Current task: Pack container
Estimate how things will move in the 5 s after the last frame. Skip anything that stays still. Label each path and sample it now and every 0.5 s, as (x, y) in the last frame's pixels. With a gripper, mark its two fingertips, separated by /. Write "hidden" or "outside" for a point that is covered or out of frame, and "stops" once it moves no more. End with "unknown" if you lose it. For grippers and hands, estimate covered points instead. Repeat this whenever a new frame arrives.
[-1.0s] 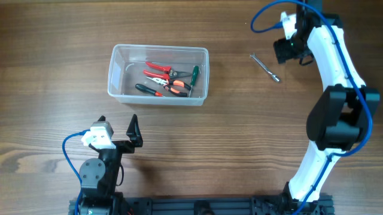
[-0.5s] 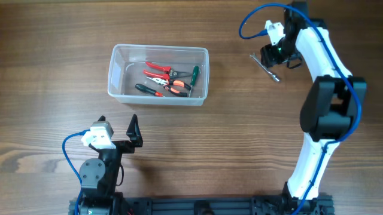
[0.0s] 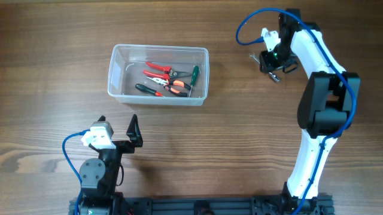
small metal wrench: (266, 68) (267, 72) (248, 36) hidden (154, 90) hidden hidden hidden hidden hidden hidden
robot's right gripper: (262, 71)/(271, 68) (267, 74)/(268, 74) (252, 33)/(253, 32) (153, 81)/(153, 79) (164, 90)/(164, 87) (163, 93)/(169, 75) (196, 50)/(217, 39) (224, 35)/(255, 30) (228, 32)/(265, 19) (298, 43)/(355, 21) (284, 86)/(328, 71)

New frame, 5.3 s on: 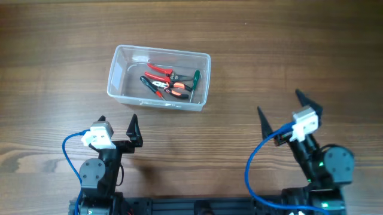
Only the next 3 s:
robot's right gripper: (259, 108)/(293, 91) (260, 115)/(294, 102) (258, 118)/(290, 106) stops

